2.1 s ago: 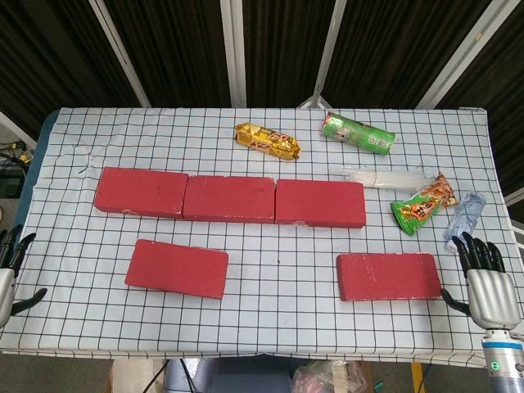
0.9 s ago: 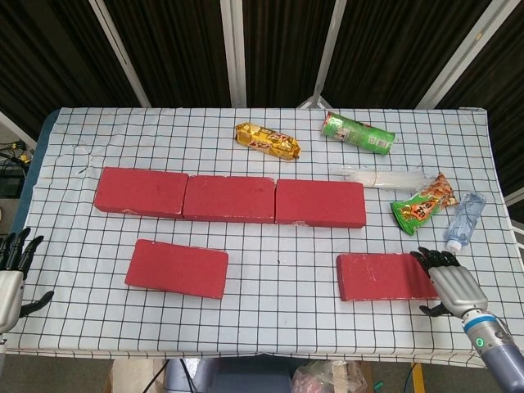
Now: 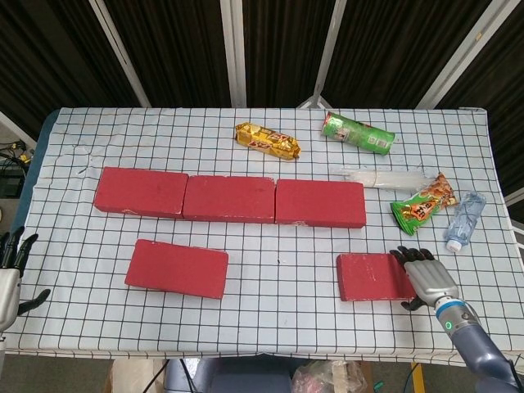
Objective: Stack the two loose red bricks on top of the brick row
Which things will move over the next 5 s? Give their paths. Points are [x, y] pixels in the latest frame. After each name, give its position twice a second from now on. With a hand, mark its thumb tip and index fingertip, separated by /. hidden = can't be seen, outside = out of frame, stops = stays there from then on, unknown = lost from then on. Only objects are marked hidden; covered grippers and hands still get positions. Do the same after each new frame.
red brick: [389, 277] [389, 277] [388, 275] [390, 272] [385, 250] [348, 212] [308, 194] [278, 193] stops
left robot hand: [48, 290]/[37, 235] [47, 289]/[33, 233] [46, 288]/[30, 232] [45, 288]/[28, 232] [45, 287]/[28, 230] [44, 284]/[26, 228] [43, 281]/[25, 225] [43, 278]/[25, 223] [40, 276]/[21, 221] stops
right robot hand: [402, 304]/[391, 251] [395, 304]/[383, 252] [393, 300]/[382, 247] [393, 297]/[384, 247] [388, 274]/[378, 223] [350, 236]/[342, 186] [309, 216]/[303, 168] [278, 213]/[273, 165] [273, 214]/[269, 167] stops

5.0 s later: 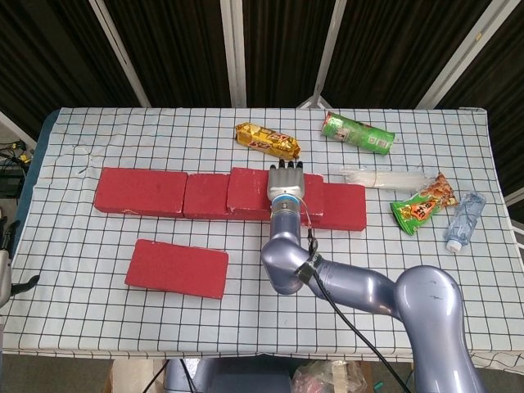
left robot hand: [38, 276]/[19, 221] [37, 277]/[16, 221] [49, 278]/[34, 222] [70, 281]/[61, 223] [107, 282]/[115, 225] [132, 282]/[148, 226] [156, 289]/[178, 236] [164, 290]/[188, 238] stops
right robot hand: [273, 213]/[272, 166] [275, 214]/[273, 165] [329, 222]/[333, 162] [407, 223]/[418, 161] [443, 271]/[468, 214] [433, 300]/[453, 245] [431, 300]/[451, 246] [433, 300]/[453, 246] stops

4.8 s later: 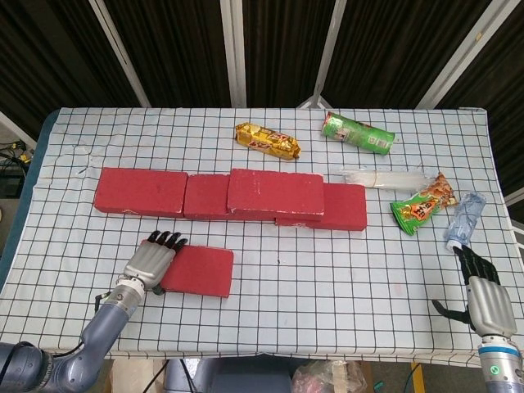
red brick: [183, 269] [183, 269] [183, 257] [171, 223] [159, 187] [159, 179] [163, 184] [170, 188] [176, 188] [179, 188] [182, 189]
left robot hand: [162, 291]/[186, 241] [163, 291]/[186, 241] [164, 279]/[183, 230] [150, 248]/[167, 196] [139, 211]/[153, 159] [140, 200]/[158, 151] [146, 203]/[164, 158] [154, 206]/[171, 162] [159, 206]/[176, 161] [163, 207]/[179, 162] [165, 208]/[182, 163]
right robot hand: [433, 300]/[454, 247] [434, 301]/[455, 248] [431, 300]/[452, 248] [434, 300]/[457, 248] [443, 296]/[470, 246] [450, 294]/[480, 245] [451, 293]/[480, 245] [452, 293]/[483, 245] stops

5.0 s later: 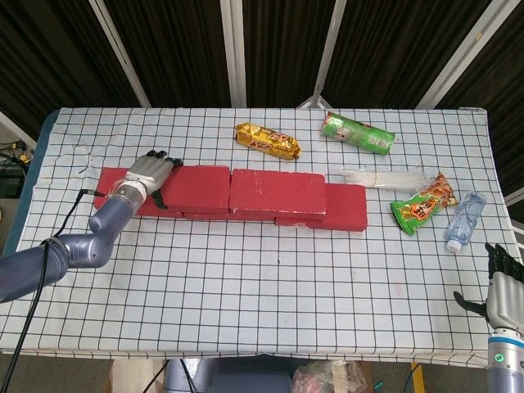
left robot hand: [165, 208]/[182, 163] [166, 207]/[183, 162] [168, 207]/[185, 162] [171, 208]/[189, 163] [172, 209]/[192, 162] [144, 205]/[161, 154] [117, 218]/[133, 170] [121, 221]/[136, 175] [127, 222]/[141, 177] [121, 229]/[134, 185] [97, 251]/[106, 197]
right robot hand: [455, 292]/[486, 244] [456, 292]/[487, 244] [457, 292]/[488, 244] [457, 292]/[490, 244] [458, 291]/[493, 245] [457, 291]/[490, 245] [454, 292]/[486, 244] [454, 292]/[487, 245] [455, 292]/[489, 245] [450, 293]/[481, 244] [431, 296]/[452, 243]

